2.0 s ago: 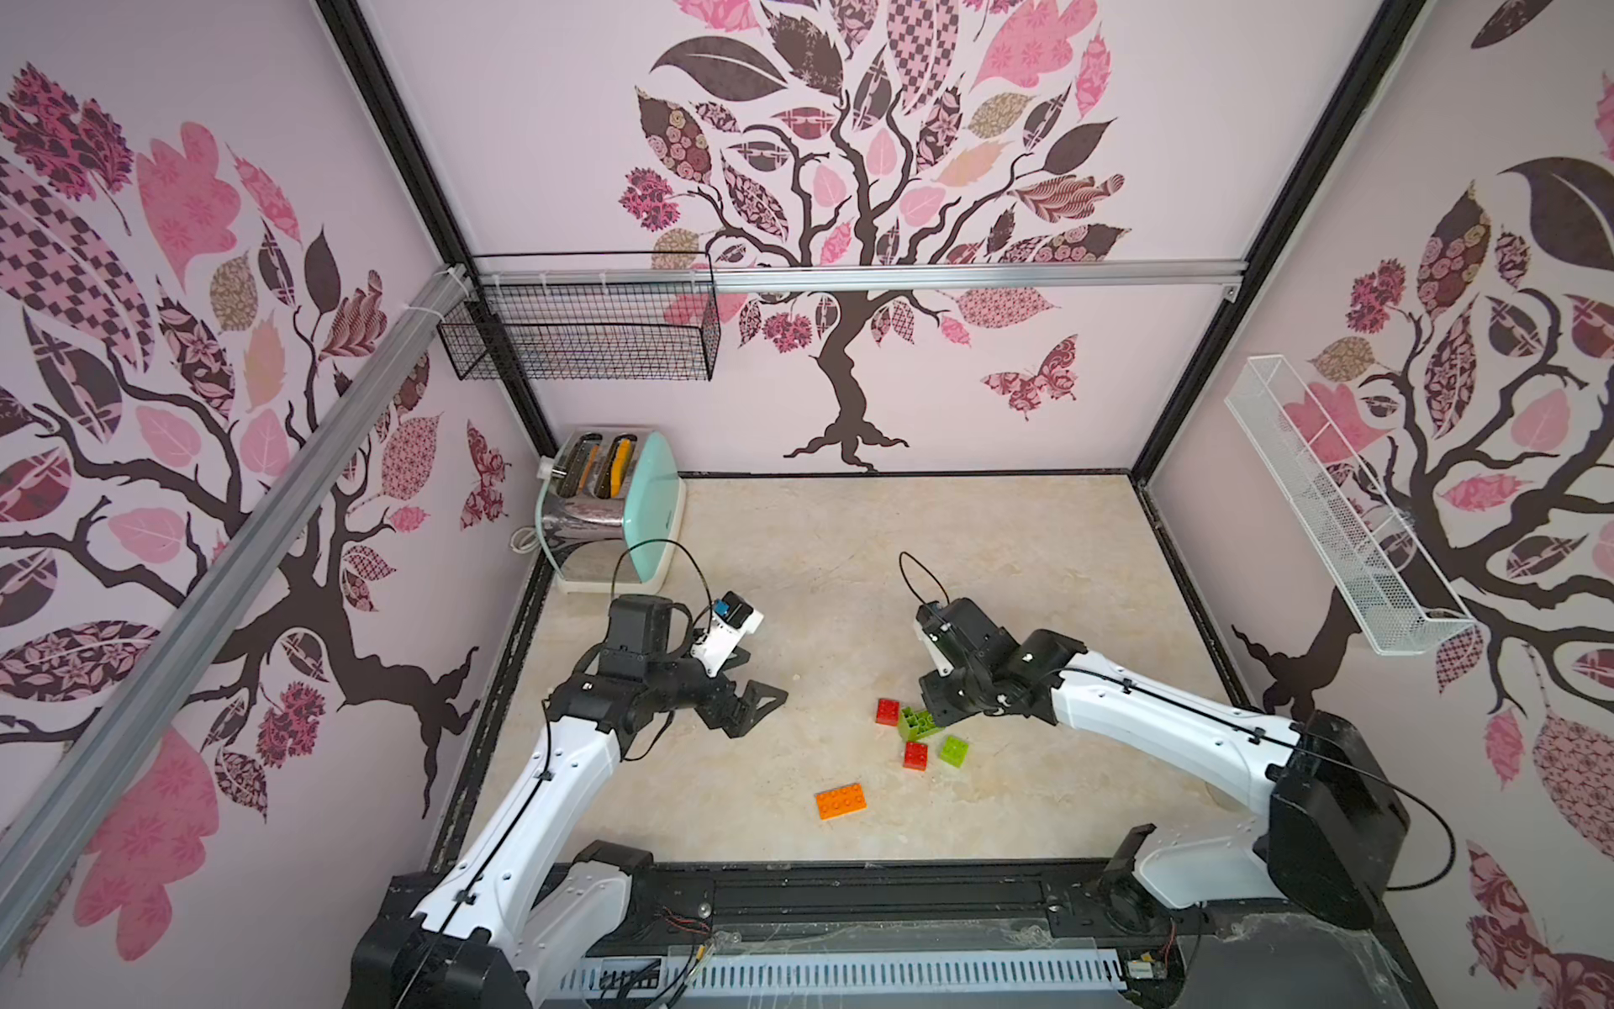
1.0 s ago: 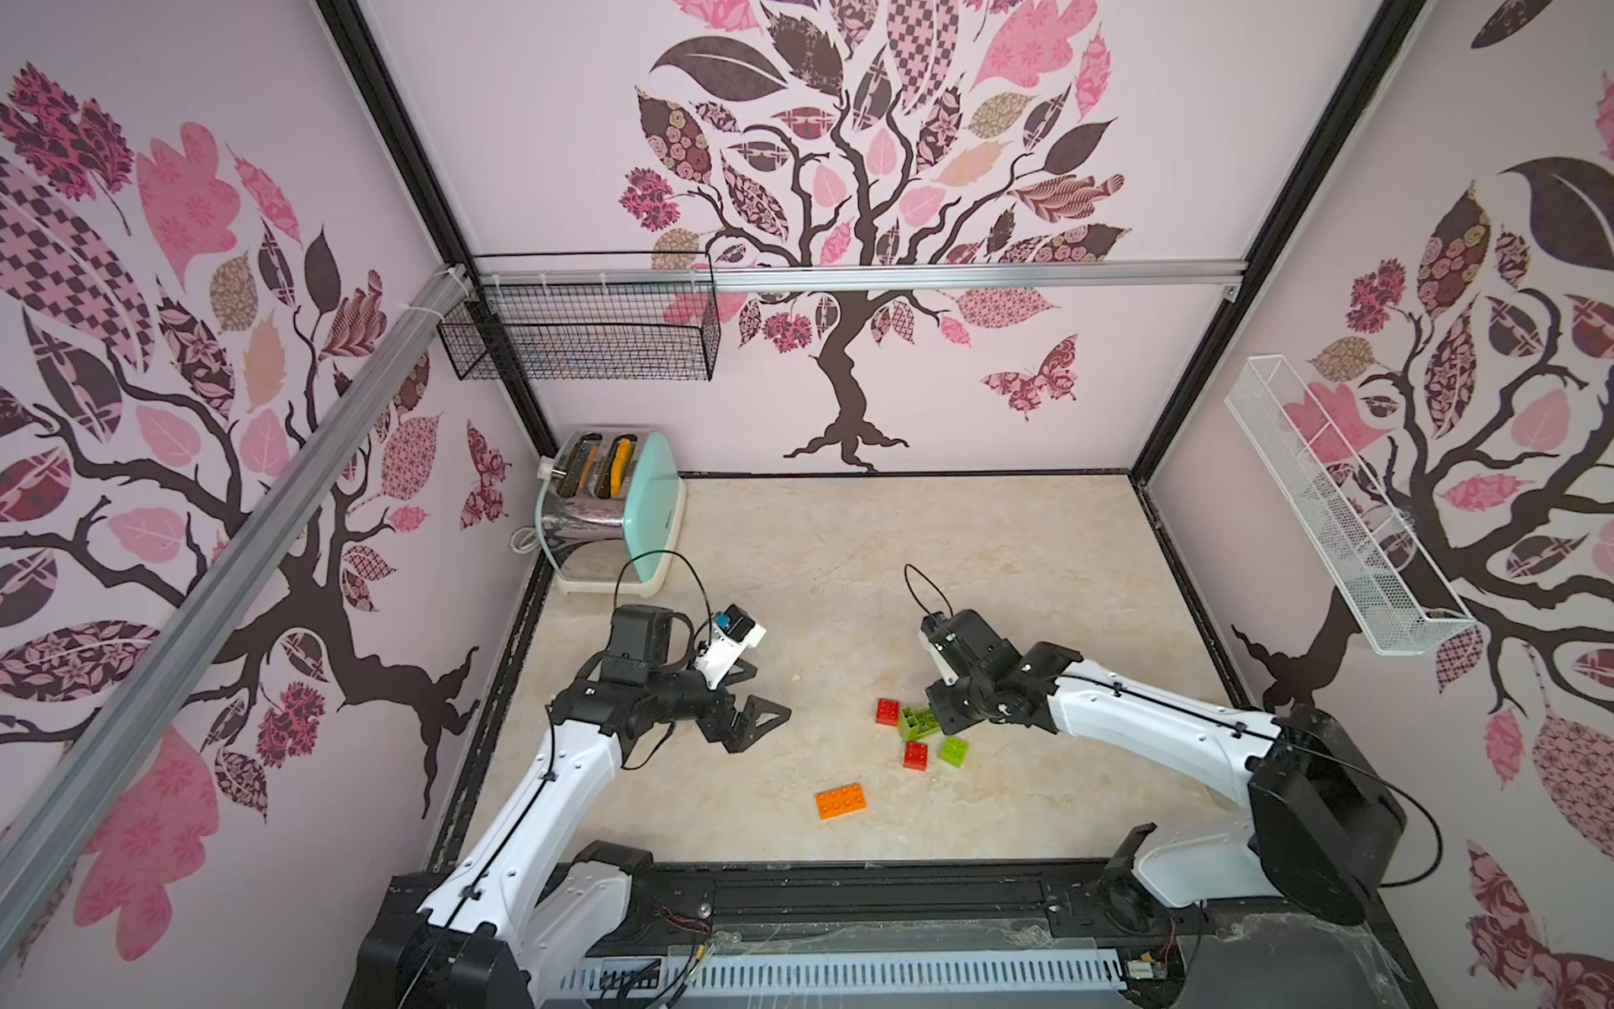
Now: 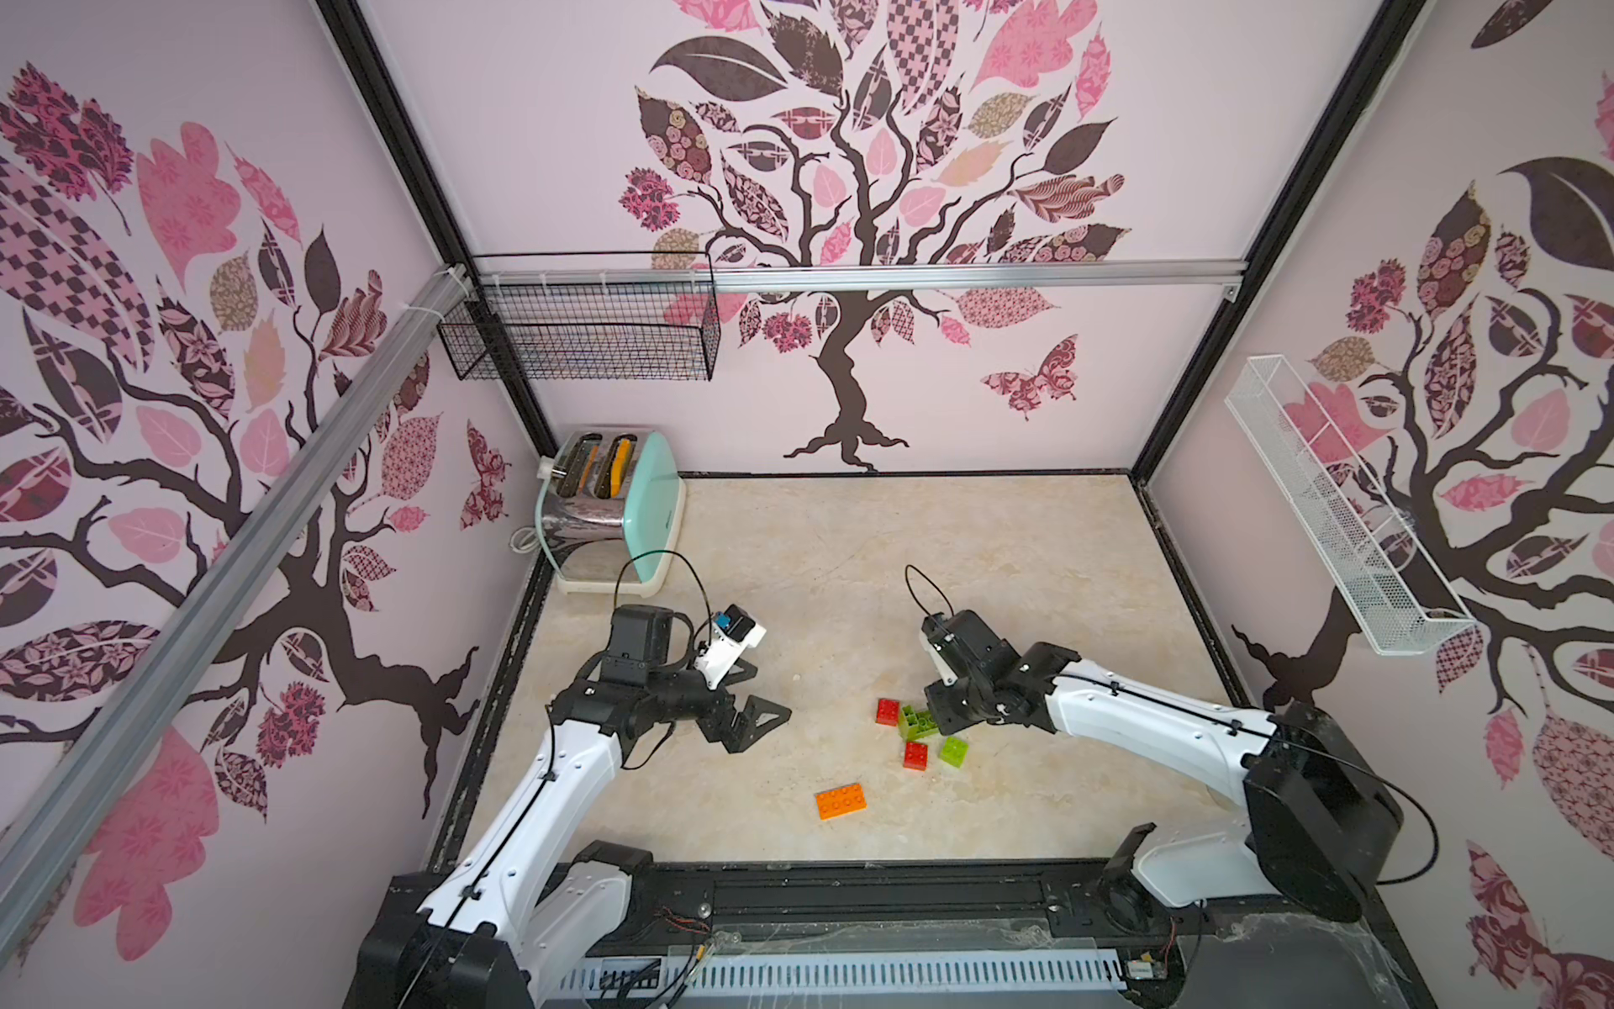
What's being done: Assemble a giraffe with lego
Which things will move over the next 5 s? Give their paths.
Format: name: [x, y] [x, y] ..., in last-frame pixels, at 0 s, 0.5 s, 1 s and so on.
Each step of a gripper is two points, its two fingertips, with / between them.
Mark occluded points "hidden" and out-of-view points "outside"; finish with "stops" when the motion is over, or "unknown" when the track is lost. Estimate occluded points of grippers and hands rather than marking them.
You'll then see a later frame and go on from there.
green and yellow lego assembly: [918, 721] [920, 719] [920, 706] [920, 699] [926, 555] [897, 508] [888, 510] [891, 506] [875, 506] [834, 565] [820, 669]
robot's left gripper: [755, 672]/[788, 715] [756, 672]/[788, 714] [756, 672]/[788, 714] [753, 657]/[789, 700] [787, 526]/[816, 560] [835, 480]/[851, 518] [860, 485]/[871, 511] [869, 493]/[873, 504] [868, 496]/[872, 508] [817, 540]/[822, 559] [810, 675]/[801, 693]
robot's right gripper: [935, 706]/[942, 703] [938, 704]/[945, 702] [939, 696]/[947, 694] [940, 689]/[948, 688] [946, 554]/[949, 560] [907, 518]/[905, 525] [898, 520]/[896, 529] [898, 518]/[895, 526] [903, 520]/[895, 544] [972, 590]/[980, 623] [987, 702]/[1025, 725]

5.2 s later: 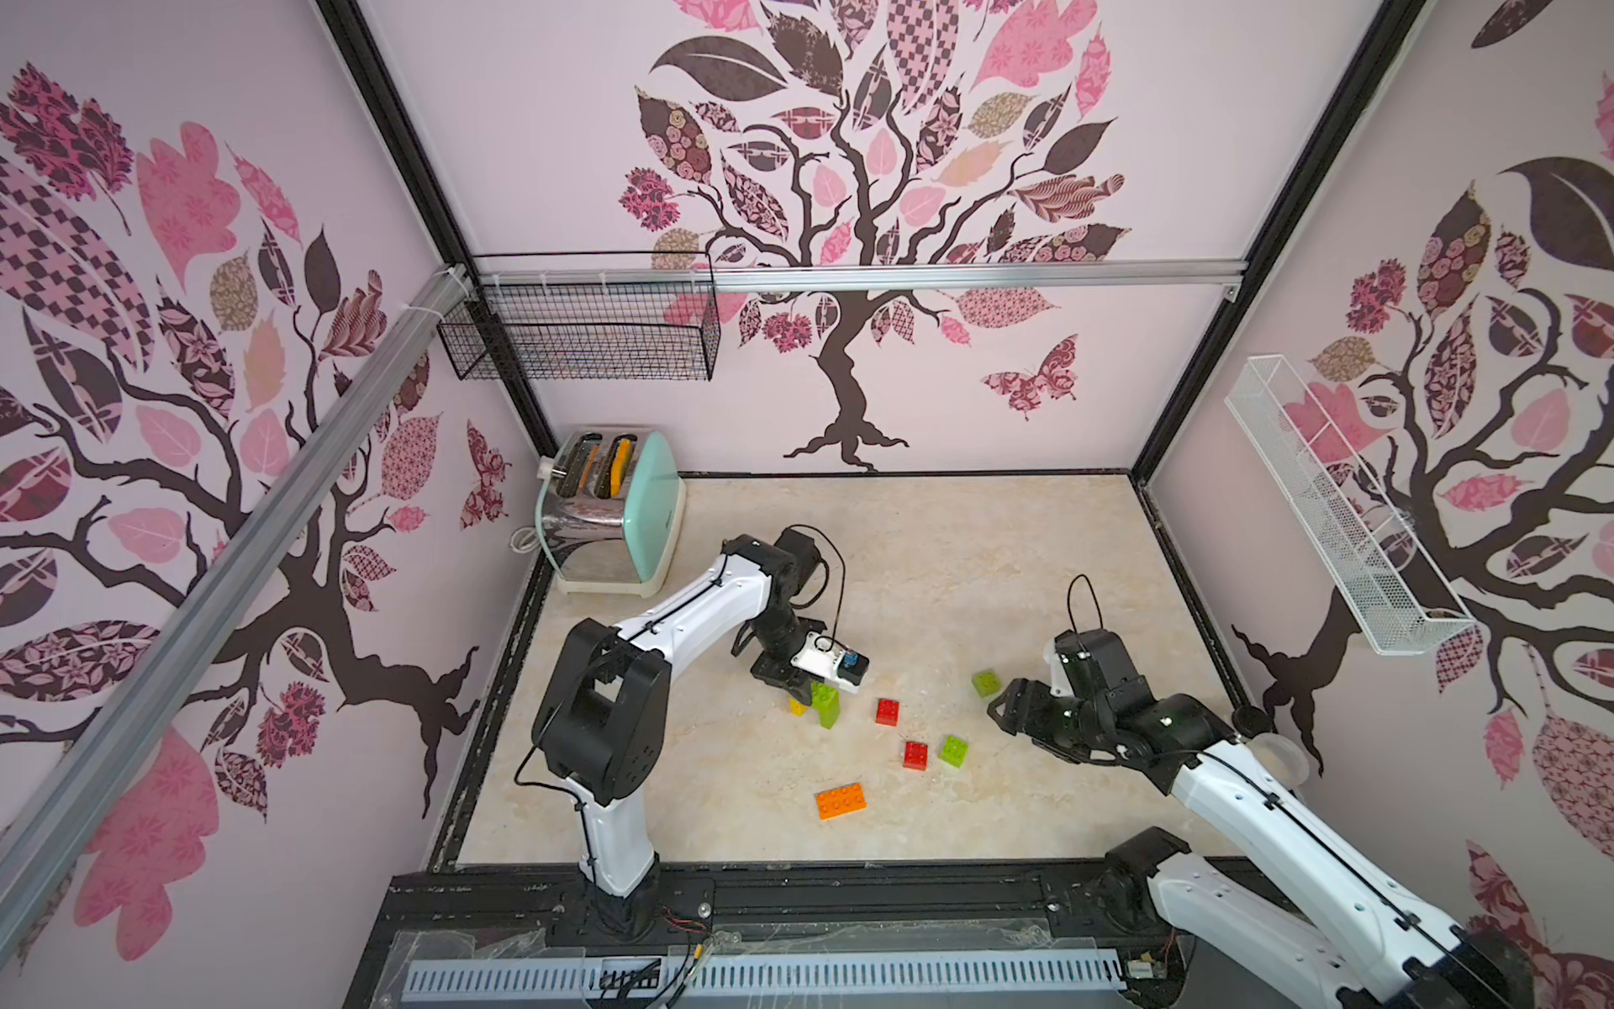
small red lego brick: [885, 711] [885, 711] [885, 711] hidden hidden hidden [852, 672] hidden hidden hidden hidden
robot's left gripper: [817, 683]/[807, 700] [840, 683]/[830, 700] [828, 626]/[808, 693] [736, 685]/[766, 746] [736, 676]/[773, 730] stops
robot's right gripper: [988, 710]/[1025, 729] [966, 722]/[1003, 734] [909, 697]/[950, 702] [871, 703]/[905, 704] [877, 708]/[900, 709] [872, 688]/[889, 685] [845, 671]/[857, 659] [844, 684]/[855, 672] [838, 686]/[850, 674] stops

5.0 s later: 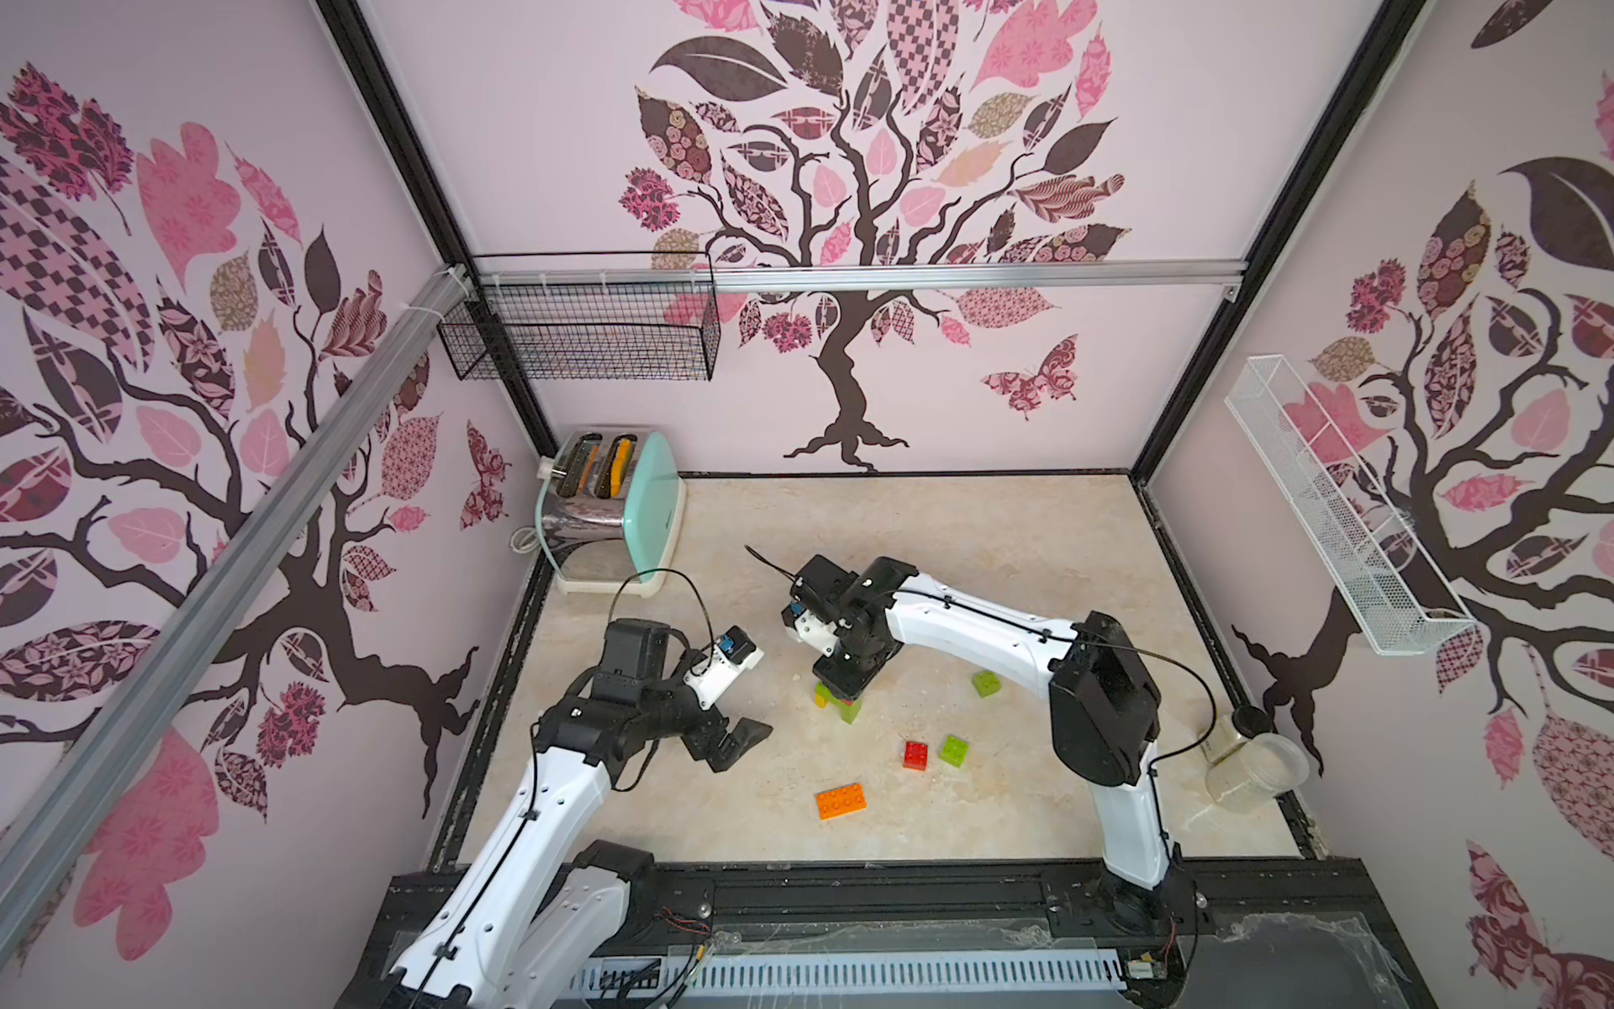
robot's right gripper: [835, 695]/[846, 682] [836, 693]/[847, 680] [839, 695]/[850, 682] [845, 693]/[856, 680] [848, 692]/[860, 679] [846, 684]/[859, 672] [849, 691]/[862, 679] [849, 693]/[862, 681] [847, 686]/[860, 675] [886, 725]/[924, 706] [899, 754]/[933, 750]

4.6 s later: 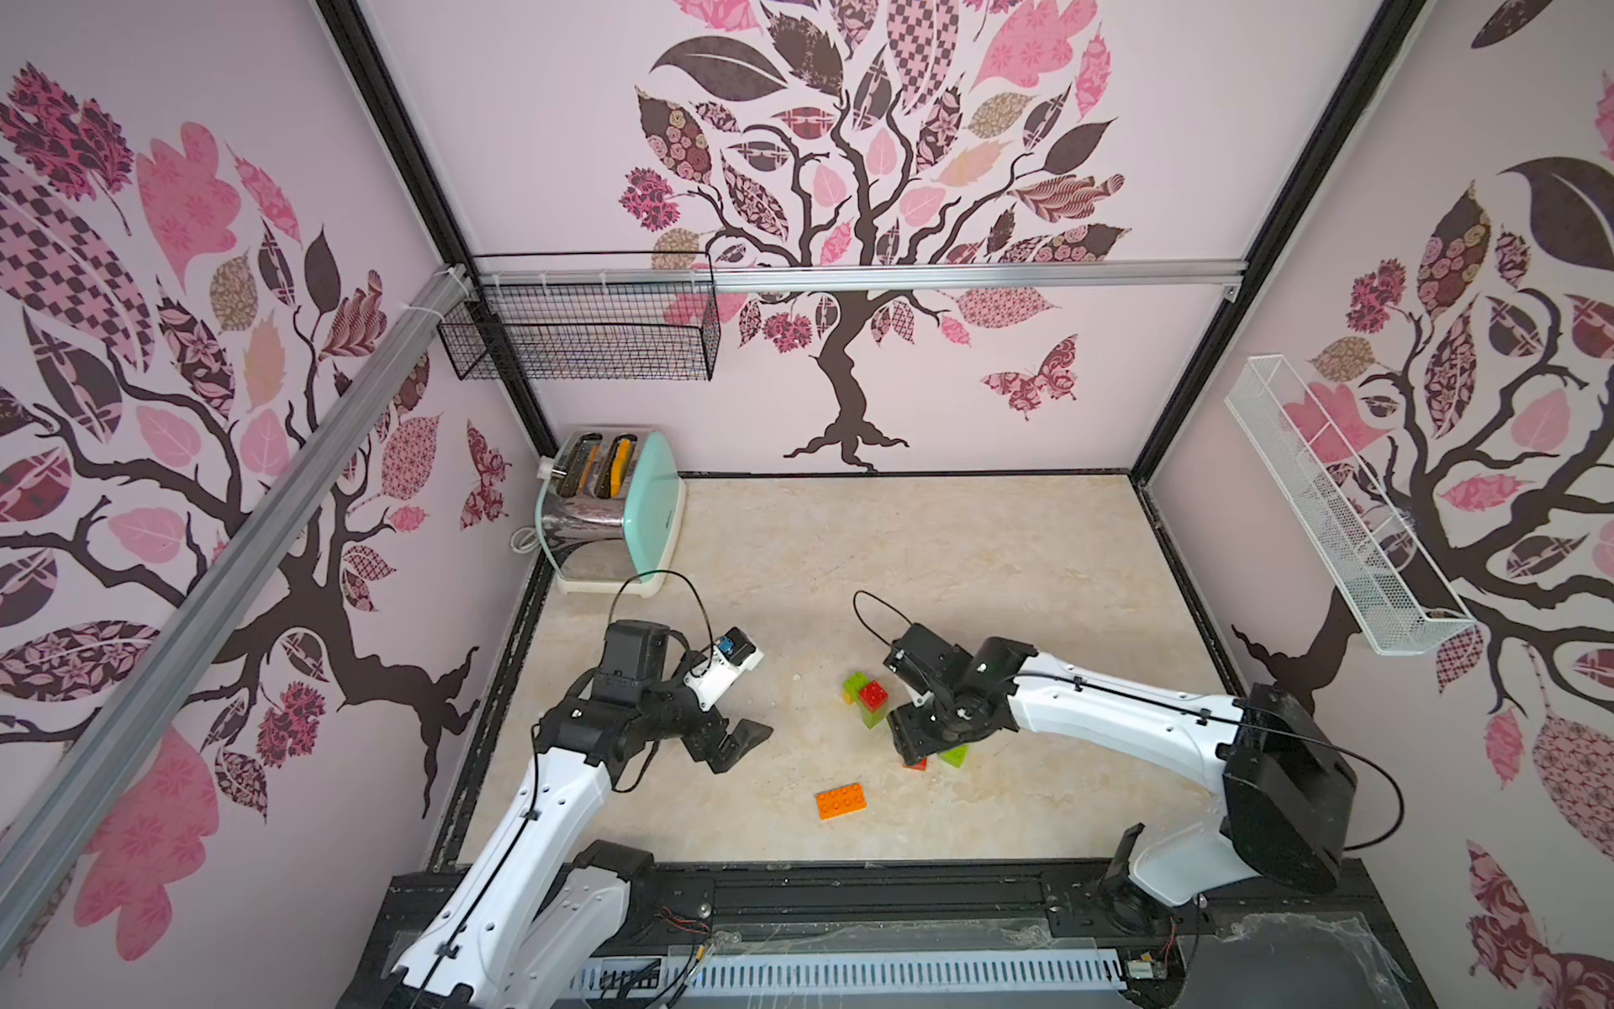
small red lego brick: [915, 754] hidden hidden hidden hidden hidden hidden hidden hidden hidden [873, 691]
robot's right gripper: [896, 747]/[936, 732] [899, 755]/[930, 752] [903, 751]/[923, 749] [906, 762]/[930, 758] [878, 706]/[896, 699] [874, 680]/[890, 669] [867, 688]/[882, 677] [868, 692]/[883, 682] [863, 696]/[878, 684] [865, 697]/[879, 686] [865, 701]/[894, 679]

